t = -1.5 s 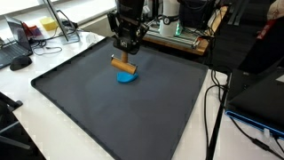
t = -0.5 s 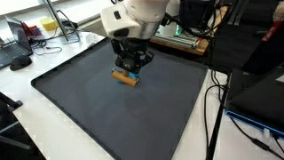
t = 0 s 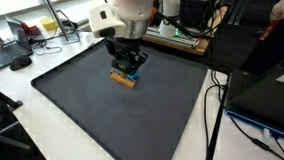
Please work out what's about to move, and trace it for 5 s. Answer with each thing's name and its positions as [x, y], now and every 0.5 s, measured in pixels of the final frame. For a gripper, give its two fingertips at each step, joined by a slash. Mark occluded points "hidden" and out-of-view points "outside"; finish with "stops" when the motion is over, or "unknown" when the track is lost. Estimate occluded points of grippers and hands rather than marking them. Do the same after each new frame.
wooden hand roller: [123, 79] [119, 75] [115, 71] [110, 67] [110, 65] [109, 63] [109, 61] [112, 60] [115, 60] [114, 61] [117, 63]
gripper: [119, 63]/[129, 68] [109, 60]/[118, 65] [100, 52]/[108, 56] [97, 46]/[102, 48] [97, 44]/[100, 46] [96, 45]/[98, 46] [98, 41]/[102, 41] [101, 38]/[107, 38] [105, 40]/[112, 39] [105, 42]/[112, 41] [108, 42]/[117, 41]

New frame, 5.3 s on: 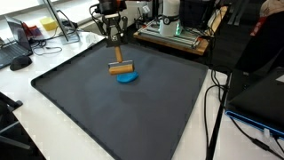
wooden hand roller: [121, 64] [121, 66] [121, 67] [121, 68] [122, 67] [122, 65] [122, 61] [122, 60] [123, 64] [124, 68] [125, 69]
gripper: [112, 44]/[121, 43] [113, 44]/[122, 43] [113, 47]/[122, 46] [114, 48]/[124, 48] [117, 48]/[126, 49] [117, 43]/[126, 43] [118, 39]/[127, 40] [118, 35]/[128, 38] [122, 39]/[131, 44] [124, 45]/[133, 52] [121, 49]/[130, 55]

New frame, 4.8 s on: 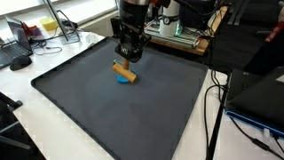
wooden hand roller: [125, 71] [126, 67] [127, 63] [127, 61] [128, 62] [128, 64] [129, 66] stops
gripper: [122, 49]/[131, 55] [120, 47]/[128, 52] [121, 41]/[128, 45] [121, 40]/[129, 43] [121, 43]/[130, 44] [121, 46]/[130, 46] [122, 49]/[132, 48] [122, 50]/[131, 49] [122, 50]/[130, 49] stops

